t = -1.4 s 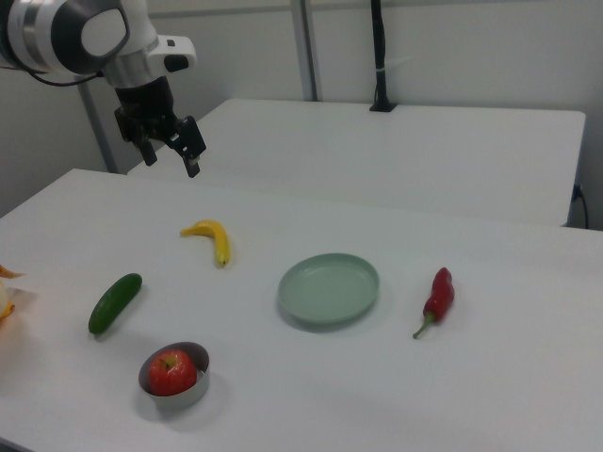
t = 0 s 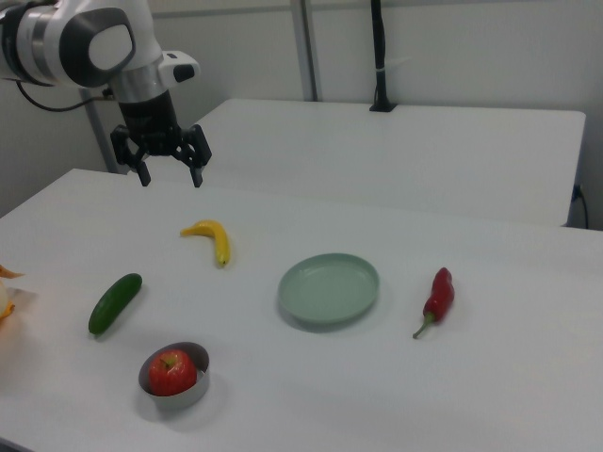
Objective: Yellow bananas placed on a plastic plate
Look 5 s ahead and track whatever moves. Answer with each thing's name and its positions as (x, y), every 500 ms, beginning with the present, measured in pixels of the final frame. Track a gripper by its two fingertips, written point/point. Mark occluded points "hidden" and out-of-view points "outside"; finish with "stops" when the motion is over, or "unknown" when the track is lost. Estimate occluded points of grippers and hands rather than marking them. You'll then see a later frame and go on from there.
yellow banana: (217, 236) (217, 236) (217, 236) (217, 236) (217, 236) (217, 236) (217, 235) (218, 230) (219, 225) (225, 183) (267, 190)
gripper: (197, 185)/(150, 184) (207, 194)/(161, 194) (219, 193)/(176, 195) (215, 202)/(176, 203) (224, 226)/(188, 229) (233, 245)/(199, 249) (228, 251)/(216, 252) (227, 250)/(216, 251) (227, 238)/(215, 239) (231, 201)/(220, 201) (259, 186)/(247, 185)

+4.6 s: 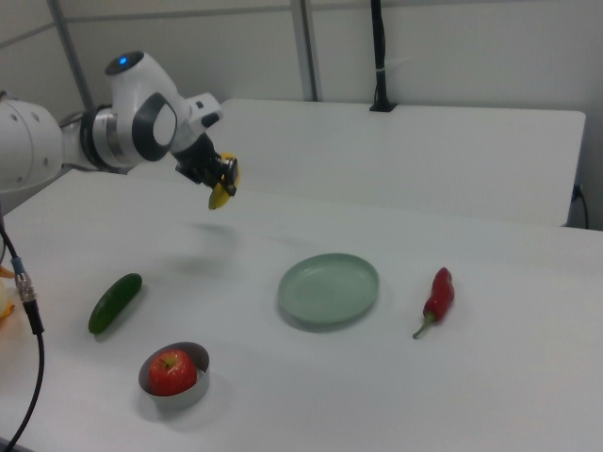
yellow banana: (226, 177) (274, 192) (309, 220) (330, 266) (337, 277) (342, 282) (347, 287) stops
gripper: (233, 194)/(221, 193) (268, 192)/(256, 190) (326, 243)/(311, 243) (336, 283)/(321, 283) (346, 291)/(332, 290) (361, 289)/(320, 286) (344, 262)/(305, 253) (274, 211)/(240, 197) (178, 194)/(146, 179) (164, 184)/(127, 169) (190, 181)/(147, 172)

